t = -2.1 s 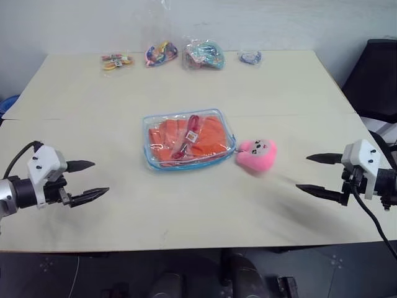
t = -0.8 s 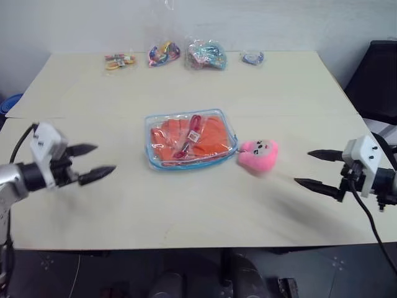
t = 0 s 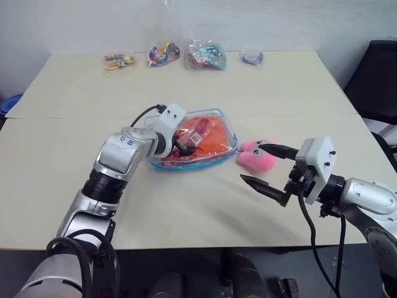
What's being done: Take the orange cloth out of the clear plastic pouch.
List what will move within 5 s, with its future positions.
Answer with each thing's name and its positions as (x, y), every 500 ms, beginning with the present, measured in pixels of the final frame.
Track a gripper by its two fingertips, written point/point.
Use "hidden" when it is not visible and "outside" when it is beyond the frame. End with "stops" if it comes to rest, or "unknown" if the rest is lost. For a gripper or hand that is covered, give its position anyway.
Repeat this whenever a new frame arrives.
red cable in clear packet: (192, 137) (189, 135) (137, 144) (74, 158) (48, 165) (43, 169) hidden hidden hidden hidden (47, 166)
clear plastic pouch with blue trim: (190, 140) (190, 140) (190, 140) (188, 140) (188, 140) (184, 140) (181, 141) (177, 142) (176, 143) (180, 146) (183, 148)
orange cloth: (190, 140) (190, 140) (189, 140) (188, 140) (187, 140) (184, 141) (181, 141) (178, 142) (177, 143) (181, 145) (184, 148)
pink plush toy: (258, 155) (258, 155) (257, 155) (256, 155) (256, 155) (251, 154) (243, 158) (227, 171) (221, 182) (228, 183) (235, 184)
left gripper: (185, 139)/(194, 150) (185, 140)/(188, 143) (136, 148)/(139, 150) (78, 161)/(81, 163) (63, 115)/(86, 125) (160, 155)/(165, 183) (174, 161)/(176, 191) (173, 158)/(177, 187) (176, 158)/(179, 187) stops
right gripper: (258, 146)/(240, 174) (257, 147)/(240, 176) (251, 149)/(237, 180) (243, 152)/(233, 186) (261, 145)/(244, 172) (268, 148)/(248, 166) (257, 158)/(242, 170) (239, 177)/(234, 182) (231, 188)/(229, 192) (237, 190)/(234, 193) (243, 192)/(240, 195)

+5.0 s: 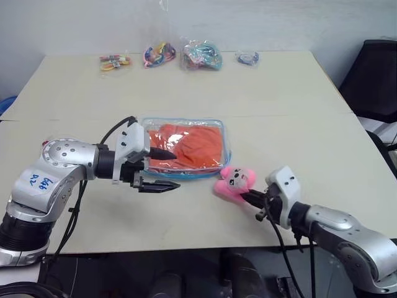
red cable in clear packet: (47, 166) (48, 165) (49, 165) (50, 164) (48, 165) (44, 168) (40, 171) stops
clear plastic pouch with blue trim: (183, 148) (183, 148) (184, 148) (184, 147) (181, 147) (177, 148) (173, 148) (181, 146) (192, 145) (202, 149) (202, 153)
orange cloth: (184, 148) (185, 147) (185, 147) (185, 147) (183, 147) (179, 147) (176, 147) (183, 146) (194, 145) (202, 148) (203, 151)
pink plush toy: (235, 184) (235, 184) (237, 186) (238, 188) (236, 186) (231, 184) (226, 182) (202, 183) (173, 185) (141, 186) (137, 179)
left gripper: (177, 158)/(181, 185) (193, 166)/(197, 192) (212, 176)/(217, 201) (231, 186)/(238, 210) (226, 184)/(230, 201) (218, 183)/(221, 195) (211, 183)/(212, 188) (187, 183)/(188, 187) (157, 183)/(157, 187) (123, 184)/(123, 188) (120, 178)/(121, 185)
right gripper: (243, 192)/(240, 195) (246, 173)/(241, 184) (254, 150)/(247, 171) (262, 127)/(252, 158) (242, 133)/(237, 158) (228, 140)/(228, 160) (213, 147)/(218, 162) (222, 154)/(225, 161) (235, 158)/(236, 162) (246, 164)/(247, 166) (248, 163)/(249, 171)

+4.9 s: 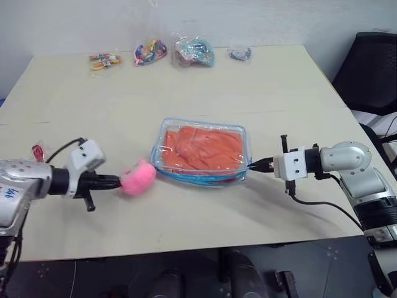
red cable in clear packet: (40, 171) (40, 171) hidden (51, 163) (51, 163) (51, 163) (51, 163) (51, 164) stops
clear plastic pouch with blue trim: (202, 153) (202, 152) (206, 153) (212, 153) (212, 153) (218, 157) (220, 157) (223, 156) (225, 156) (223, 155) (221, 154)
orange cloth: (203, 151) (203, 152) (207, 153) (213, 153) (213, 153) (217, 156) (219, 156) (222, 156) (223, 156) (226, 166) (228, 176)
pink plush toy: (138, 178) (136, 180) (144, 188) (146, 183) (146, 183) (153, 185) (158, 185) (163, 186) (167, 186) stops
left gripper: (121, 180)/(121, 184) (114, 172)/(123, 190) (182, 135)/(176, 172) (190, 151)/(184, 182) (194, 155)/(188, 176) (204, 160)/(206, 163) (210, 159)/(212, 162) (216, 159)/(217, 162) (220, 158)/(222, 161) stops
right gripper: (247, 165)/(249, 168) (252, 156)/(250, 186) (252, 152)/(239, 186) (264, 163)/(246, 194) (265, 163)/(247, 194) (260, 171)/(245, 198) (253, 168)/(241, 190) (247, 165)/(237, 182) (239, 165)/(233, 174) (237, 174)/(233, 182) (234, 183)/(233, 190)

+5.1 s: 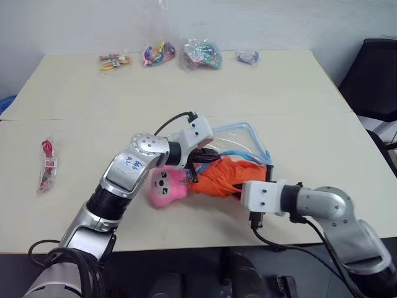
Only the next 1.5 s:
orange cloth: (228, 178) (275, 172) (323, 163) (326, 170)
pink plush toy: (168, 186) (169, 188) (166, 191) (162, 191)
left gripper: (220, 155)/(221, 158) (216, 161)/(217, 171) (213, 165)/(212, 191) (191, 154)/(190, 181)
right gripper: (233, 185)/(233, 192) (294, 162)/(290, 171) (347, 165)/(346, 169) (356, 176)/(348, 195)

